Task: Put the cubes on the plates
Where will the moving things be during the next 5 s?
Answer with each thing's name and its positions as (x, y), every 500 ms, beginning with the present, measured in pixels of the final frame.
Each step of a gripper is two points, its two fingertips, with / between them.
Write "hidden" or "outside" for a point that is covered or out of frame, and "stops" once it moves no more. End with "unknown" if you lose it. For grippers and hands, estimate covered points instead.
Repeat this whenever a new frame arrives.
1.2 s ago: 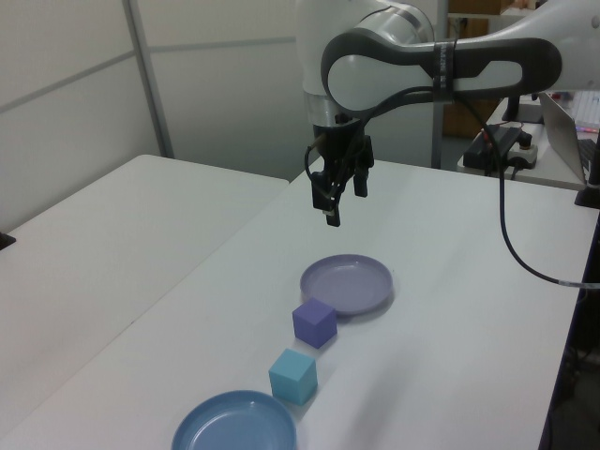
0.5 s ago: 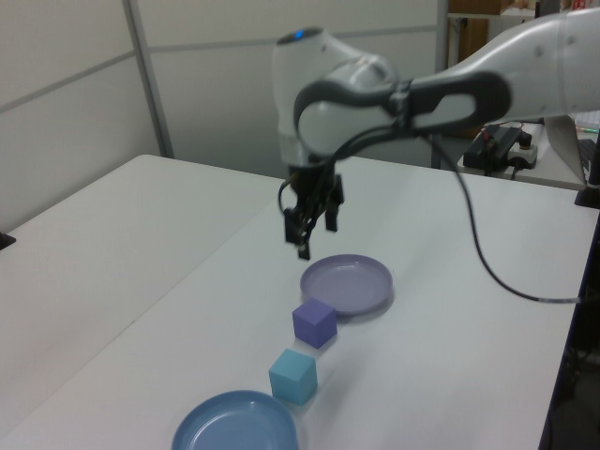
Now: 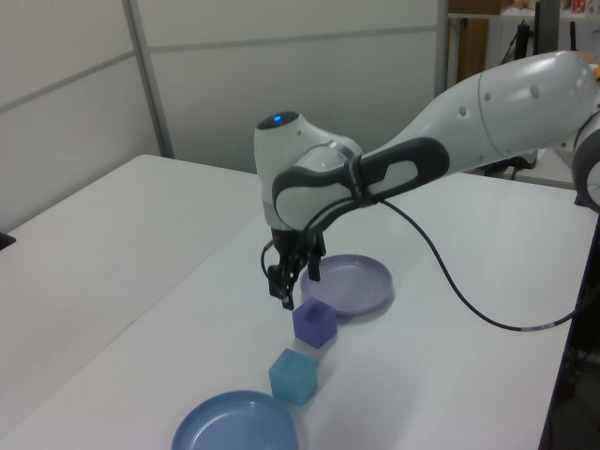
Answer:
purple cube: (315, 323) (315, 323) (317, 322) (316, 307) (324, 284) (345, 272) stops
light blue cube: (293, 377) (293, 377) (293, 377) (293, 377) (293, 377) (293, 377) (293, 377) (293, 377) (293, 377) (294, 376) (286, 366)
gripper: (315, 281)/(290, 307) (331, 289)/(308, 317) (332, 299)/(311, 327) (329, 307)/(316, 325) (338, 266)/(326, 282) (358, 257)/(342, 277) (327, 266)/(307, 292) (304, 313)/(284, 345) (309, 339)/(291, 374) (306, 355)/(290, 391) (302, 349)/(291, 372)

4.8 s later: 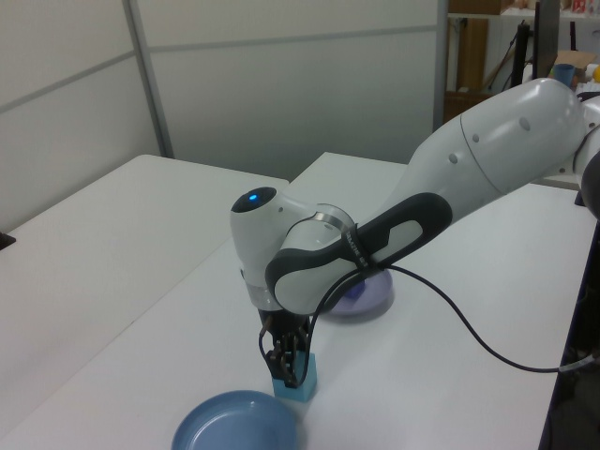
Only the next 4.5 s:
light blue cube: (294, 375) (278, 357) (257, 395) (250, 415) stops
gripper: (304, 360)/(292, 386) (289, 341)/(279, 363) (262, 387)/(250, 413) (261, 371)/(238, 411) (316, 261)/(287, 293) (351, 210)/(323, 235) (355, 201)/(327, 224) stops

